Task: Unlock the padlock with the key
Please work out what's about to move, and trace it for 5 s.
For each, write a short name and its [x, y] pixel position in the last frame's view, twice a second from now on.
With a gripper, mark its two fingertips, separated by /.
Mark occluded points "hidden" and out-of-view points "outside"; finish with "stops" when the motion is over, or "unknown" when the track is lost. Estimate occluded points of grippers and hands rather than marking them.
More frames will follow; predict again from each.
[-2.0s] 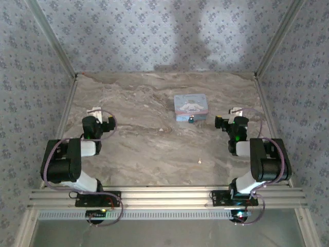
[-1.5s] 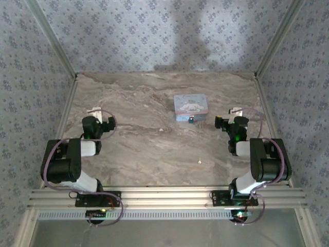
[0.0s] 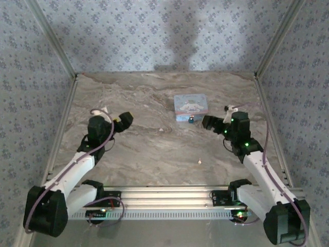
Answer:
small silver key: [199, 161] [199, 161] [199, 161] hidden hidden hidden hidden hidden [182, 127] [175, 120] [174, 120]
robot's left gripper: [117, 119]/[130, 113] [144, 119]/[156, 115] [146, 121]/[158, 116] [146, 121]/[158, 116] [146, 121]/[158, 116] [146, 121]/[158, 116] [145, 121]/[158, 116] [147, 116]/[157, 113] [161, 112]/[166, 113] [171, 117]/[174, 119] [172, 118]/[174, 119]
robot's right gripper: [205, 117]/[219, 120] [199, 151]/[208, 153] [200, 158]/[206, 160] [199, 160]/[204, 161] [199, 161]/[203, 162] [198, 162]/[202, 163] [198, 161]/[199, 161] [194, 149]/[195, 149] [184, 129]/[184, 129] [175, 122]/[175, 121] [172, 123]/[173, 123]

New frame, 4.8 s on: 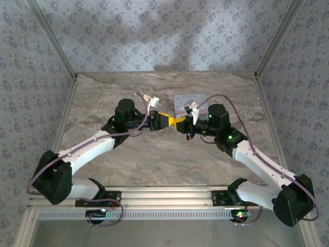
small silver key: [174, 120] [174, 119] [174, 118] [174, 118] [173, 118] [173, 118] [173, 118] [180, 120] [186, 122] hidden hidden
robot's left gripper: [172, 118]/[174, 120] [173, 118]/[173, 118] [173, 115]/[174, 115] [173, 114]/[173, 114] [173, 114]/[173, 114] [173, 114]/[173, 114] [173, 113]/[173, 113] [170, 112]/[174, 114] [166, 108]/[174, 109] [182, 106]/[190, 107] [183, 110]/[192, 112]
robot's right gripper: [173, 123]/[173, 123] [173, 122]/[173, 122] [173, 120]/[176, 117] [172, 122]/[175, 119] [171, 122]/[174, 120] [172, 121]/[173, 119] [173, 120]/[173, 120] [176, 123]/[176, 122] [193, 128]/[193, 128] [213, 134]/[214, 134] [216, 135]/[216, 135]

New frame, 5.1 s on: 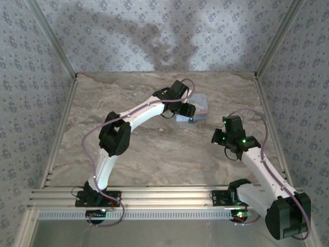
light blue tin box: [191, 107] [189, 108] [184, 113] [169, 121] [163, 123] stops
small blue padlock: [191, 120] [190, 121] [184, 127] [166, 135] [158, 135] [157, 135] [157, 134] [157, 134] [157, 134] hidden hidden
robot's left gripper: [183, 110]/[192, 113] [181, 112]/[190, 116] [174, 118]/[183, 122] [156, 127]/[166, 130] [147, 123]/[158, 125] [134, 123]/[149, 126] [134, 130]/[148, 130] [143, 136]/[153, 136] [151, 134]/[160, 136] [154, 134]/[162, 135] [155, 134]/[162, 135]
robot's right gripper: [216, 135]/[216, 135] [216, 136]/[217, 136] [216, 136]/[217, 136] [215, 135]/[215, 135] [206, 132]/[206, 132] [186, 128]/[187, 128] [170, 119]/[170, 119] [169, 122]/[169, 122] stops

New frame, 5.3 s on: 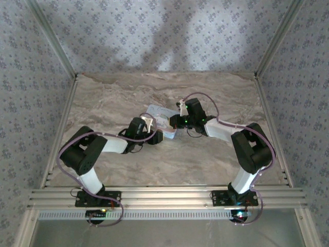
robot's left gripper: [157, 135]/[163, 135] [157, 134]/[162, 135] [158, 134]/[161, 134] [158, 135]/[161, 134] [161, 133]/[164, 132] [163, 132]/[165, 131] stops
robot's right gripper: [169, 122]/[170, 122] [169, 122]/[170, 122] [169, 122]/[170, 122] [173, 124]/[173, 124] [178, 129]/[178, 129] [179, 140]/[179, 140] [181, 143]/[181, 143] [182, 143]/[183, 143] [184, 145]/[185, 144] stops

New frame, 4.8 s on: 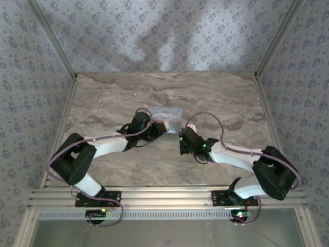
robot's right gripper: [185, 144]/[185, 144] [186, 144]/[186, 144] [185, 142]/[185, 142] [181, 140]/[181, 139] [177, 138]/[177, 138] [174, 137]/[175, 136] stops

